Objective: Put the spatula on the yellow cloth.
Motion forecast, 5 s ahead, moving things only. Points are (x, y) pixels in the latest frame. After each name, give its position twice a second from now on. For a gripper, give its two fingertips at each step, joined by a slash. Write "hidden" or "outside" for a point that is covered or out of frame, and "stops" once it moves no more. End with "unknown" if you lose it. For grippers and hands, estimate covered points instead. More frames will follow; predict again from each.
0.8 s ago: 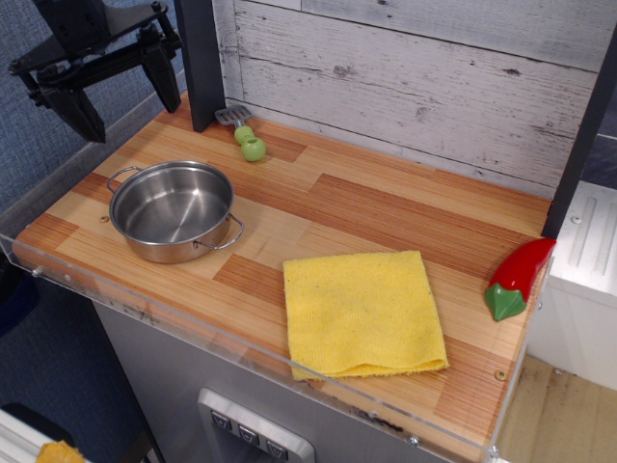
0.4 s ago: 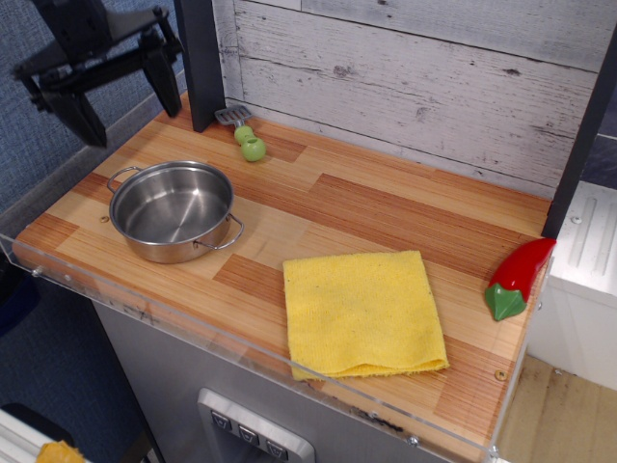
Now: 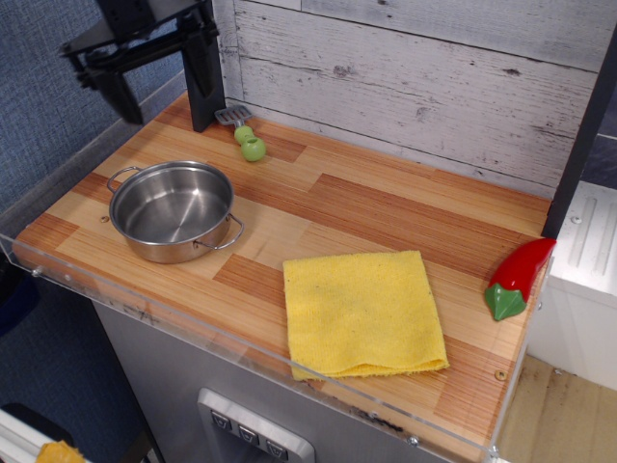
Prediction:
green-handled grey spatula: (242, 133) (242, 133) (242, 133) (242, 133) (242, 133) (244, 134) (250, 131) (243, 78) (249, 57) (253, 92) (269, 179)
black gripper: (137, 123)/(206, 95) (180, 110)/(242, 82) (220, 132)/(277, 107) (231, 143)/(286, 121) (237, 162)/(289, 144) (239, 161)/(272, 150) (243, 160)/(275, 150) (236, 110)/(271, 98) (240, 95)/(280, 81) (238, 133)/(284, 122) (250, 219)/(297, 214)

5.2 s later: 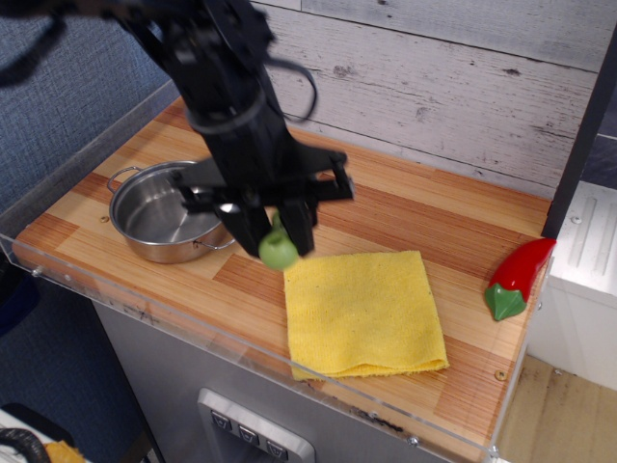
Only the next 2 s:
green-handled grey spatula: (277, 216) (311, 264) (332, 293) stops
black gripper: (256, 256)/(304, 254) (291, 300)/(336, 300) (312, 326)/(356, 329) (289, 321)/(365, 321) (279, 286)/(362, 284)

